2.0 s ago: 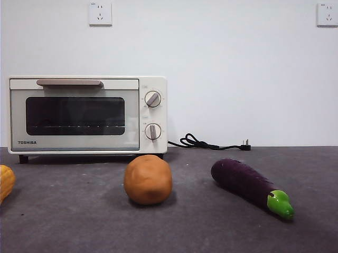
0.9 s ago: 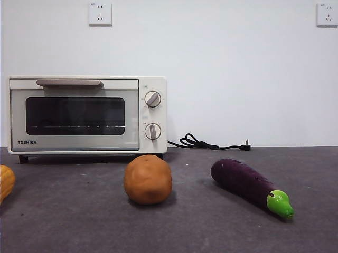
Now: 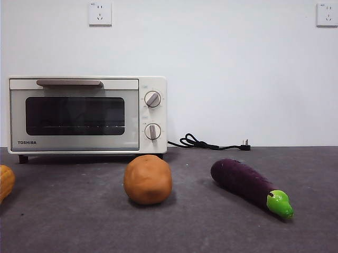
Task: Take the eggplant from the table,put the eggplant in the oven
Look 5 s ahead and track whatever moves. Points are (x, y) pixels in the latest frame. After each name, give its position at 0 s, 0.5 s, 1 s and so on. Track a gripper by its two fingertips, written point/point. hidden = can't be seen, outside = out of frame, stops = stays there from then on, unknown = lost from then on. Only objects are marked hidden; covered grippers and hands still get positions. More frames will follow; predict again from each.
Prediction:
left gripper: outside outside outside outside outside outside (41, 47)/(43, 45) (46, 66)/(49, 64) (55, 77)/(57, 75) (61, 81)/(64, 78) (70, 86)/(73, 83)

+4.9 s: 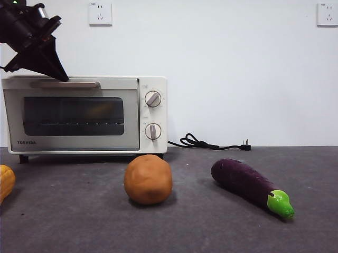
oven door with glass window: (72, 114) (68, 117) (63, 139) (61, 155) stops
left gripper: (66, 82)/(69, 80) (80, 94)/(84, 92) (90, 96)/(94, 94) (92, 59)/(97, 57) outside outside outside outside outside outside outside
right gripper: outside outside outside outside outside outside outside (227, 80)/(280, 100) (242, 141)/(300, 157) (252, 193)/(296, 200) (264, 209)/(279, 207)

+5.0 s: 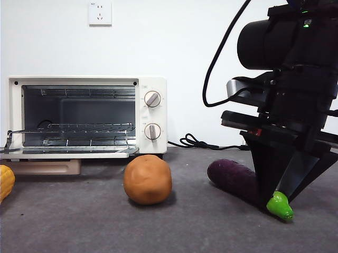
purple eggplant: (249, 187) (231, 118) (151, 37) (94, 66) (58, 91) (82, 106) (104, 109) (102, 121) stops
right gripper: (265, 209)/(278, 208) (247, 136)/(261, 135) (154, 44)/(173, 56) (85, 65)/(98, 79) (40, 86)/(48, 101) (67, 104)/(72, 113) (88, 105)/(93, 115) (86, 96)/(95, 113) (77, 83)/(91, 101) (92, 15)/(114, 34) outside

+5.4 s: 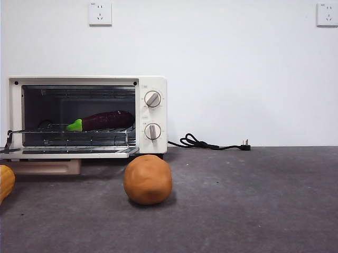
purple eggplant: (102, 121) (102, 121) (102, 121) (102, 121) (102, 121) (102, 121) (102, 121) (102, 121) (102, 121) (104, 117) (106, 114)
oven door with glass window: (61, 155) (61, 155) (61, 155) (61, 155) (61, 155) (61, 155) (61, 155) (61, 155) (61, 155) (63, 142) (66, 124)

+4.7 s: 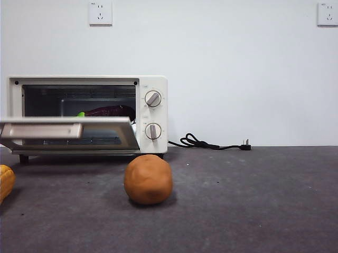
purple eggplant: (105, 115) (107, 114) (110, 118) stops
oven door with glass window: (63, 134) (67, 119) (74, 114) stops
left gripper: outside (9, 108)/(10, 106) (31, 79)/(32, 77) (36, 73)/(37, 70) (26, 64)/(29, 61) outside outside outside outside outside outside

